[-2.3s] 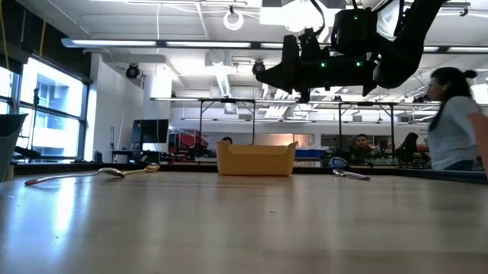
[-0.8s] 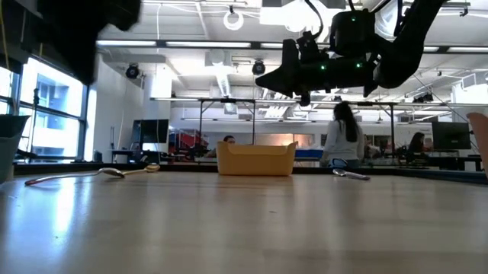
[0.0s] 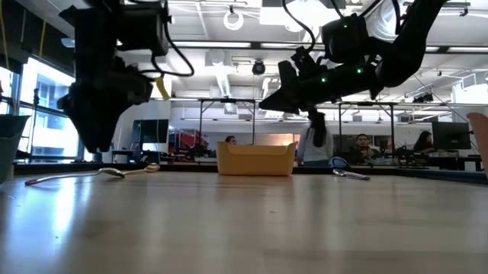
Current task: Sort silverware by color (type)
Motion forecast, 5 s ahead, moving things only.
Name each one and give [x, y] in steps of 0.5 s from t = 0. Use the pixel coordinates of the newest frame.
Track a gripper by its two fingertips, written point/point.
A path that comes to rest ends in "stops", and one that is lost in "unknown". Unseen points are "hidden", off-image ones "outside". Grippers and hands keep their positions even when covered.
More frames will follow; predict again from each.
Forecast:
silver spoon with red handle: [75, 176] [75, 176] [75, 175] [117, 139] [159, 103] [201, 66] [207, 64] [214, 65] [222, 65] [324, 44] [406, 27]
robot's left gripper: [95, 152]/[105, 151] [81, 180]/[91, 181] [92, 177]/[93, 177] [167, 133]/[167, 132] [199, 98]/[199, 97] [205, 62]/[205, 62] [208, 52]/[208, 52] [221, 51]/[220, 51] [221, 54]/[220, 48] [222, 63]/[220, 55] [222, 70]/[221, 63]
robot's right gripper: [260, 106]/[260, 106] [260, 107]/[260, 107] [261, 110]/[261, 110] [263, 120]/[263, 120] [257, 115]/[257, 115] [226, 60]/[231, 71] [199, 55]/[207, 67] [200, 64]/[205, 71] [208, 70]/[208, 70] [277, 63]/[277, 63] [441, 29]/[441, 29]

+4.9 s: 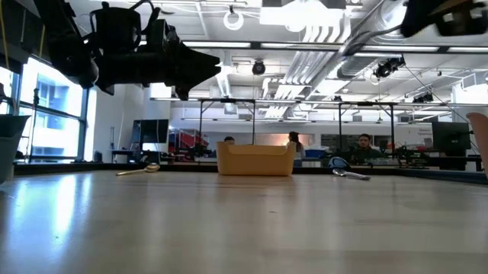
silver spoon with red handle: [406, 27] hidden hidden [436, 50] [322, 81] [266, 121] [256, 146] hidden hidden hidden hidden
robot's left gripper: [222, 69]/[221, 62] [222, 76]/[221, 69] [222, 77]/[222, 70] [222, 77]/[222, 71] [221, 83]/[221, 77] [218, 87]/[219, 81] [217, 91]/[217, 85] [216, 89]/[218, 85] [214, 100]/[216, 96] stops
robot's right gripper: [398, 38]/[398, 38] outside outside outside [304, 90]/[304, 90] [261, 124]/[261, 124] [253, 151]/[253, 151] [255, 156]/[257, 156] [292, 121]/[292, 121] [343, 151]/[349, 152] [348, 181]/[360, 182]

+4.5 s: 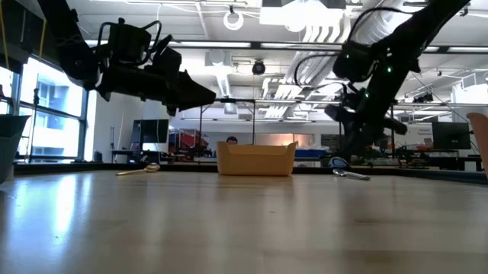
silver spoon with purple handle: [352, 174] [350, 174] [335, 161] [313, 126] [304, 84] [302, 58] [303, 51] [299, 52] [295, 55] [291, 58] [267, 62]
robot's left gripper: [214, 100]/[216, 96] [215, 100]/[216, 96] [216, 99]/[218, 94] [222, 88]/[223, 80] [238, 60]/[238, 48] [278, 54]/[275, 38] [299, 37]/[295, 19] [304, 28]/[302, 20] [302, 27]/[302, 27] [298, 42]/[298, 42] [282, 48]/[282, 48]
robot's right gripper: [343, 151]/[349, 152] [348, 181]/[360, 182] [333, 165]/[335, 165] [310, 125]/[311, 127] [302, 88]/[302, 89] [301, 59]/[301, 61] [302, 52]/[301, 54] [302, 51]/[301, 54] [301, 53]/[301, 58] [301, 61]/[302, 68] [302, 66]/[302, 73]

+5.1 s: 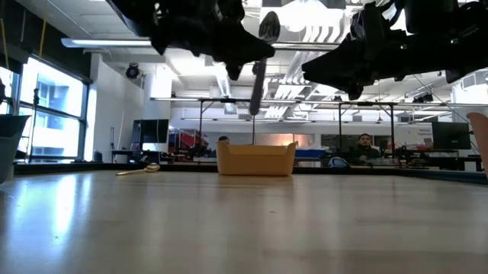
silver spoon with purple handle: [262, 62] [190, 57] [94, 37] [22, 46] hidden hidden hidden hidden hidden hidden hidden
robot's left gripper: [275, 51]/[275, 51] [216, 63]/[216, 63] [108, 41]/[108, 41] [7, 44]/[7, 44] outside outside [93, 48]/[98, 34] [156, 112]/[158, 109] [143, 156]/[152, 157] [140, 169]/[146, 171] [138, 164]/[138, 165]
robot's right gripper: [302, 68]/[302, 75] [302, 80]/[303, 86] [300, 88]/[302, 92] [298, 89]/[301, 94] [298, 90]/[301, 95] [299, 91]/[301, 96] [299, 94]/[302, 99] [299, 94]/[302, 99] [299, 96]/[302, 100] [301, 105]/[304, 109] [301, 105]/[304, 109]

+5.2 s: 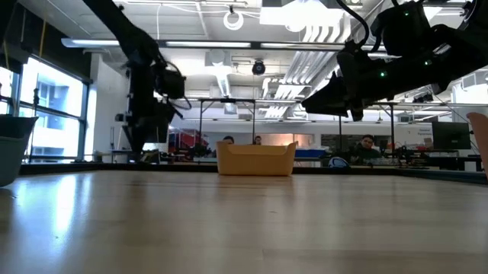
gold spoon: [136, 161] [191, 113] [228, 75] [236, 68] [237, 72] [266, 60] hidden hidden hidden hidden hidden
robot's left gripper: [136, 154]/[136, 155] [193, 110]/[193, 110] [229, 66]/[229, 66] [237, 56]/[237, 56] [238, 56]/[238, 56] [238, 67]/[238, 60] [238, 82]/[237, 75] [238, 82]/[238, 76] [238, 82]/[238, 77] [237, 84]/[238, 78] [237, 84]/[237, 81]
robot's right gripper: [301, 105]/[304, 109] [301, 103]/[303, 109] [265, 66]/[271, 80] [233, 66]/[242, 77] [227, 75]/[228, 76] [247, 66]/[248, 67] [343, 20]/[344, 22] outside outside outside outside

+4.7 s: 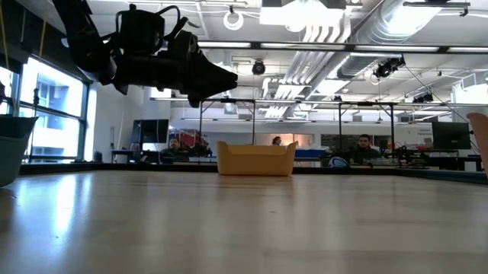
robot's left gripper: [237, 84]/[238, 78] [234, 77]/[234, 77] [234, 57]/[234, 57] [247, 31]/[247, 31] [260, 53]/[260, 53] [259, 69]/[259, 69] [215, 63]/[215, 63] [178, 71]/[178, 71] [164, 80]/[164, 80] [152, 70]/[152, 70] [137, 56]/[137, 56]
robot's right gripper: outside outside [366, 51]/[366, 51] [308, 49]/[308, 49] [313, 58]/[313, 58] [328, 46]/[328, 46] [339, 62]/[339, 62] [358, 70]/[358, 70] [366, 83]/[366, 83] [374, 76]/[374, 76] [374, 77]/[374, 77]

